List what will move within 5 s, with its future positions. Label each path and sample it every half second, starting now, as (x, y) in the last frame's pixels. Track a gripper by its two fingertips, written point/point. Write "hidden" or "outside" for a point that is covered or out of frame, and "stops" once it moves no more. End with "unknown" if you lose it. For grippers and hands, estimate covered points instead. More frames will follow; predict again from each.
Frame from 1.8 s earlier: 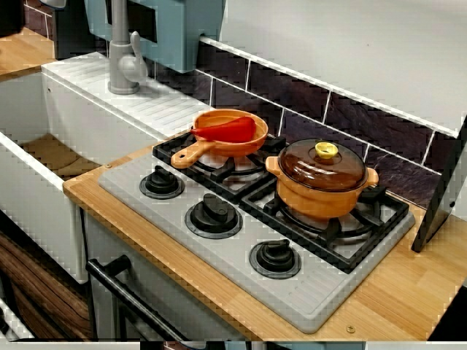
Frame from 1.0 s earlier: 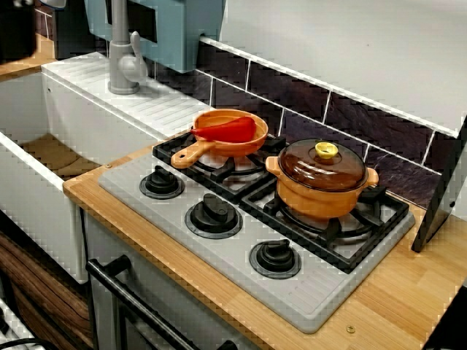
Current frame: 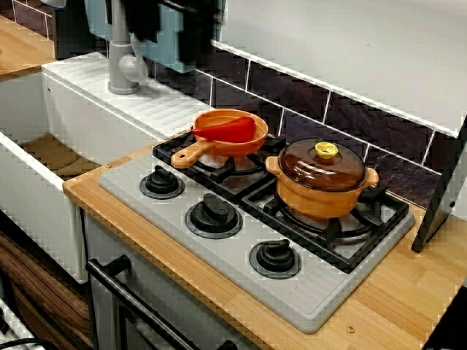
black robot gripper: (144, 41)/(190, 64) (202, 59)/(242, 78) (244, 75)/(281, 92) (261, 86)/(300, 105) (278, 98)/(319, 117) (303, 111)/(344, 132) (313, 127)/(349, 151) (315, 136)/(348, 159) (312, 140)/(343, 164) (310, 145)/(338, 166) (310, 146)/(331, 163)

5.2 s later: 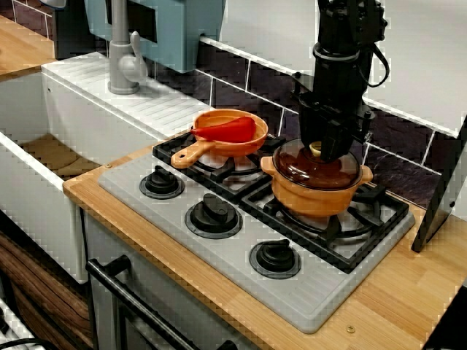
glass lid with yellow knob: (317, 163) (307, 141) (279, 125) (231, 139) (207, 163) (212, 177) (223, 188) (229, 194) (234, 197) (232, 197) (214, 220)
black robot gripper: (309, 147)/(328, 161) (297, 123)/(319, 137) (269, 104)/(290, 118) (221, 118)/(242, 134) (197, 143)/(216, 161) (202, 158)/(221, 176) (214, 170)/(231, 186) (220, 177)/(238, 194) (225, 179)/(243, 197) (223, 179)/(241, 197) (221, 170)/(253, 200)

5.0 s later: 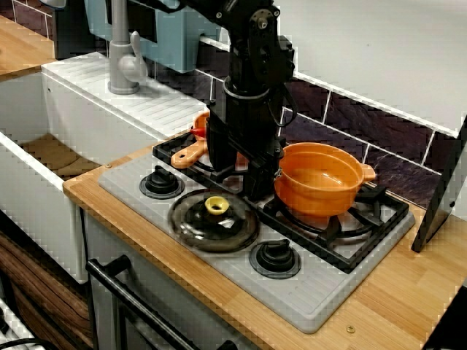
glass lid with yellow knob: (214, 220) (191, 227) stops
black robot gripper: (221, 170)/(253, 200) (219, 166)/(252, 194) (216, 162)/(248, 190) (216, 119)/(249, 142) (220, 101)/(255, 121) (222, 96)/(255, 115) (219, 101)/(252, 120) (217, 110)/(249, 129) (217, 116)/(249, 136) (217, 121)/(249, 142) (217, 125)/(249, 147)

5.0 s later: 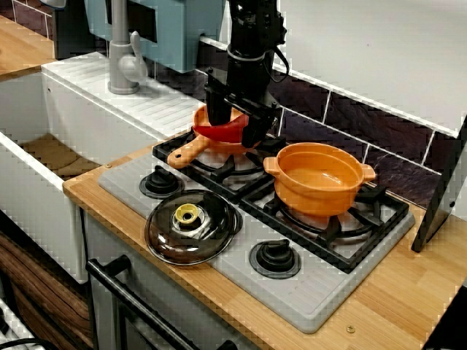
black robot gripper: (217, 125)/(249, 147) (216, 118)/(248, 138) (215, 110)/(247, 128) (216, 108)/(248, 124) (216, 117)/(248, 134) (223, 120)/(247, 135) (227, 120)/(244, 133) (225, 122)/(244, 134) (231, 117)/(250, 127) (224, 100)/(251, 113) (215, 98)/(245, 114)

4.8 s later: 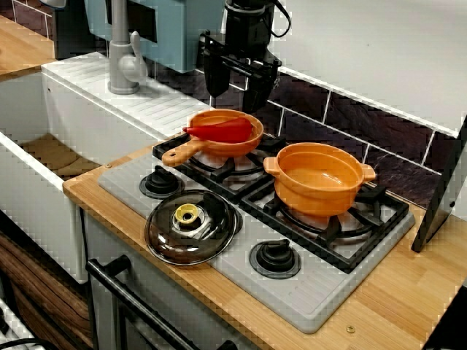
red chili pepper: (222, 131) (222, 131) (222, 131) (222, 131) (221, 131) (219, 130) (218, 123) (221, 101) (233, 97) (255, 119) (275, 137)
black robot gripper: (215, 96)/(249, 113) (215, 101)/(241, 116) (214, 104)/(244, 121) (213, 113)/(246, 131) (214, 124)/(246, 142) (218, 126)/(243, 143) (219, 121)/(242, 139) (224, 99)/(249, 116) (239, 96)/(265, 112) (260, 117)/(286, 136) (277, 132)/(304, 153)

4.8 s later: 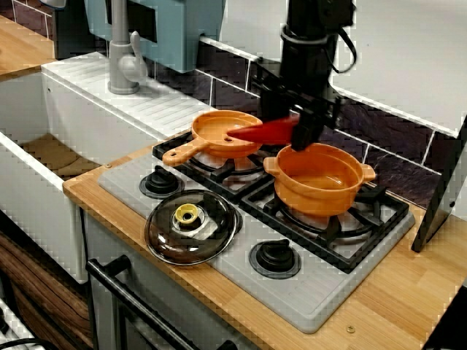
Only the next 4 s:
red chili pepper: (269, 132) (286, 143) (303, 155) (317, 164) (320, 164) (322, 163) stops
black robot gripper: (274, 130)/(299, 150) (281, 135)/(311, 156) (288, 140)/(323, 162) (285, 141)/(323, 164) (237, 127)/(276, 148) (190, 112)/(229, 133) (142, 97)/(182, 117) (121, 135)/(165, 155) (120, 175)/(165, 197)

